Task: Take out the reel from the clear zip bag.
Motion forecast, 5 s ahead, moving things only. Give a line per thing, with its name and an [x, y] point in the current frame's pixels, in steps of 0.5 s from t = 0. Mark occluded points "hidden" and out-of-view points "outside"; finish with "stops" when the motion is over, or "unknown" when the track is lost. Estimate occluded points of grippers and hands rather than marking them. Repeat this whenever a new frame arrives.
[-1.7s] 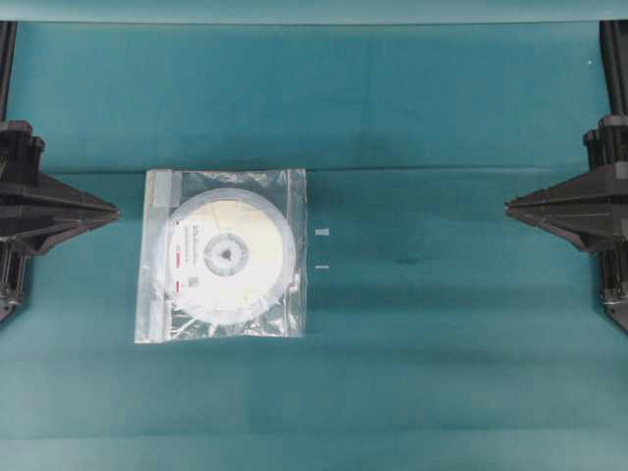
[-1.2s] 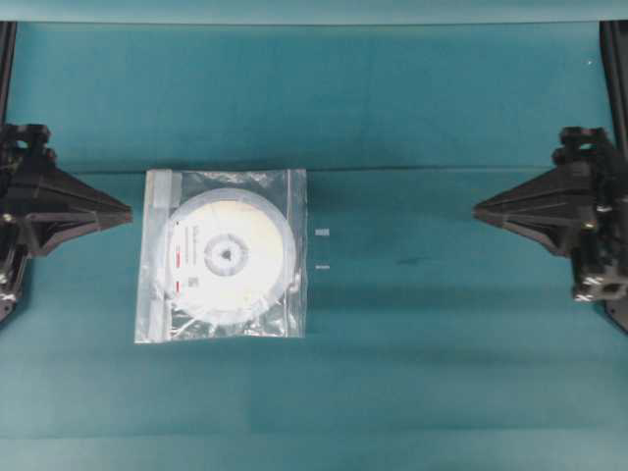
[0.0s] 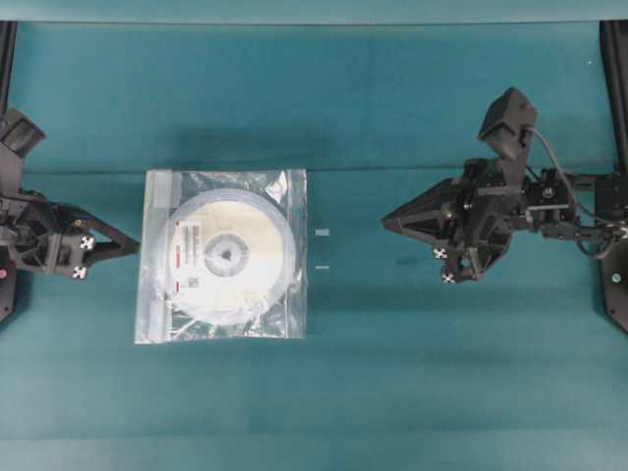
robot's left gripper: [139, 241] [147, 241] [161, 247] [175, 245] [173, 245] stops
robot's right gripper: [402, 218] [402, 219] [402, 219] [402, 219] [404, 223] [383, 237] [329, 246] [305, 241] [300, 239] [302, 243] [294, 242]

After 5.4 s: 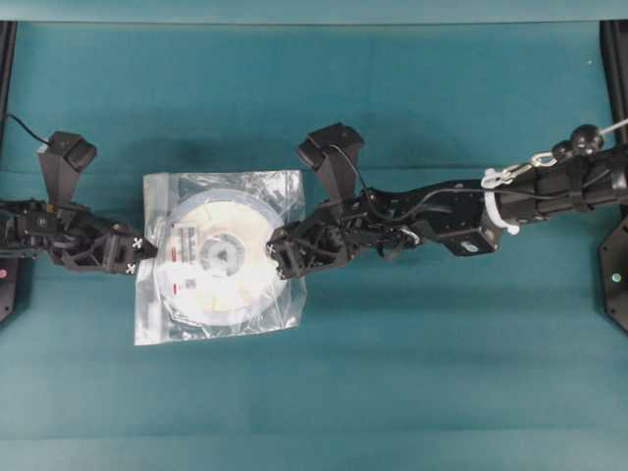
white reel with label: [222, 257] [222, 257] [223, 259] [239, 259] [256, 258] [274, 256] [288, 256] [307, 255] [326, 253] [344, 254] [360, 255]
robot's right gripper: [287, 240] [281, 240] [286, 242] [302, 241] [326, 240] [344, 243] [358, 244] [380, 245] [397, 246] [418, 249] [429, 250]

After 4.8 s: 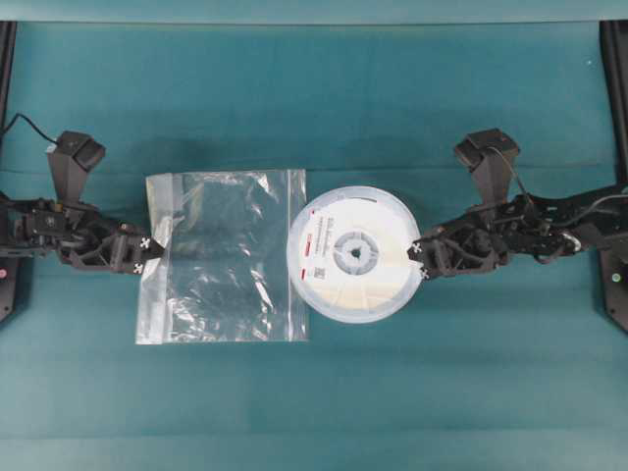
clear zip bag: [225, 257] [225, 257] [225, 257] [225, 257] [226, 257] [229, 256] [229, 255] [225, 254] [225, 246] [214, 241] [209, 240]
white reel with label: [355, 254] [367, 255] [375, 256] [380, 258] [383, 259] stops
robot's left gripper: [177, 247] [177, 247] [177, 247] [177, 247] [178, 247] [182, 246] [182, 246] [182, 244] [184, 235] [161, 223] [150, 237]
robot's right gripper: [426, 249] [437, 250] [449, 252] [452, 254] [455, 254] [458, 256] [459, 256] [463, 252] [463, 246] [472, 240] [477, 227]

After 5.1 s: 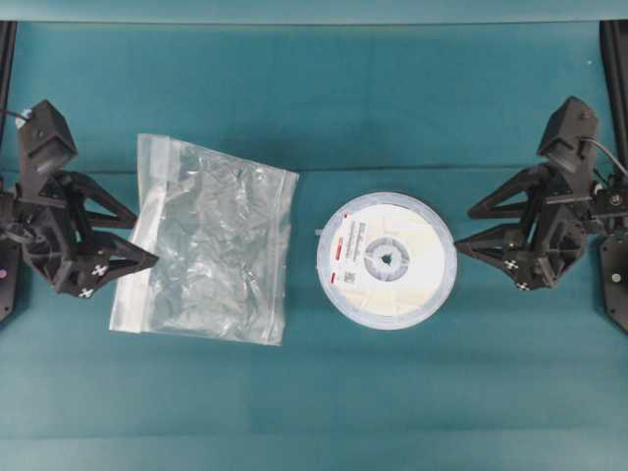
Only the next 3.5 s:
clear zip bag: [208, 240] [198, 230] [193, 225] [186, 222] [191, 208] [211, 210] [244, 254] [257, 272]
robot's left gripper: [147, 238] [132, 231] [129, 228] [127, 220] [124, 217] [119, 213] [119, 213] [119, 207]
robot's right gripper: [480, 227] [485, 221] [498, 209] [510, 206] stops

